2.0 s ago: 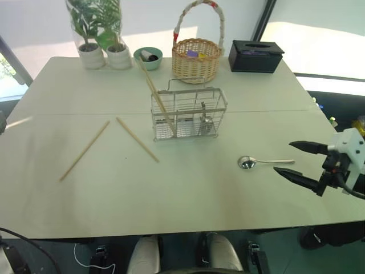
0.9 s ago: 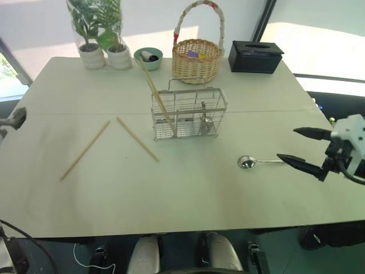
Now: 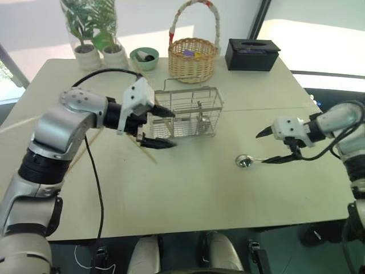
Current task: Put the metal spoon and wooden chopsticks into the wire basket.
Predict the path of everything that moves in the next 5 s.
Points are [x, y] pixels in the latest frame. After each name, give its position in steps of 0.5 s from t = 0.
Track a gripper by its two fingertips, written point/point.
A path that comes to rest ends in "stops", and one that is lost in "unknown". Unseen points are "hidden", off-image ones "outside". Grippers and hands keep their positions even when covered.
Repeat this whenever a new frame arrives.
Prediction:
metal spoon: [266, 162] [266, 162] [264, 158] [263, 155] [258, 143] [255, 139] [253, 140] [253, 140] [253, 141] [260, 126] [229, 49]
left gripper: [175, 115]/[177, 144] [185, 127]/[189, 149] [185, 132]/[187, 155] [183, 133]/[185, 155] [172, 110]/[176, 133] [177, 112]/[179, 137] [177, 115]/[179, 140] [177, 116]/[179, 141] [177, 114]/[179, 139] [172, 105]/[176, 129] [168, 94]/[174, 119]
right gripper: [255, 137]/[261, 162] [249, 143]/[254, 166] [249, 150]/[251, 160] [249, 151]/[249, 154] [253, 128]/[253, 131] [245, 126]/[244, 132] [252, 125]/[248, 140] [244, 131]/[240, 143] [241, 136]/[241, 139] [249, 121]/[250, 124] [224, 37]/[224, 41]

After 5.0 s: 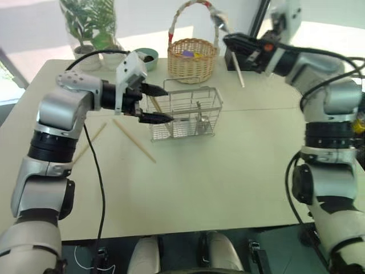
metal spoon: [229, 49] [200, 66] [210, 107] [208, 110] [213, 110] stops
wooden chopstick: [80, 153] [80, 153] [80, 153] [80, 153] [85, 151] [85, 151] [84, 150] [99, 52] [151, 38] [168, 79] [165, 91]
left gripper: [168, 94]/[174, 119] [161, 86]/[169, 111] [157, 81]/[167, 106] [83, 65]/[106, 82] [93, 120]/[109, 131] [97, 130]/[109, 136] [100, 133]/[103, 132] [96, 26]/[99, 28] [145, 0]/[149, 0] [167, 50]/[174, 53] [123, 0]/[143, 0]
right gripper: [224, 37]/[224, 41] [197, 56]/[196, 59] [221, 47]/[200, 61] [230, 63]/[228, 103] [223, 103]/[219, 136] [227, 110]/[222, 144] [229, 116]/[225, 150] [234, 117]/[228, 147] [237, 113]/[228, 143] [242, 107]/[229, 135] [241, 103]/[228, 129]

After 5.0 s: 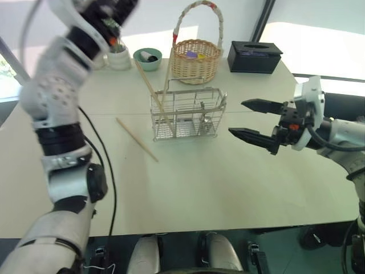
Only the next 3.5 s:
metal spoon: [213, 110] [213, 110] [213, 110] [209, 111] [222, 111] [217, 109] stops
wooden chopstick: [165, 91] [167, 91] [166, 92] [161, 92] [173, 91] [168, 91] stops
wooden chopstick: [137, 140] [137, 140] [135, 141] [124, 146] [69, 29] [168, 46] [175, 77] [176, 99]
left gripper: [123, 0]/[143, 0] [107, 101]/[126, 106] [113, 121]/[126, 120] [110, 128]/[113, 128] [44, 0]/[48, 0] [168, 0]/[172, 0] [179, 51]/[182, 55] [153, 37]/[176, 51]
right gripper: [241, 103]/[228, 129] [235, 100]/[222, 127] [236, 101]/[223, 127] [240, 98]/[226, 123] [241, 95]/[227, 120] [242, 99]/[227, 122] [246, 96]/[230, 119] [248, 92]/[232, 114]

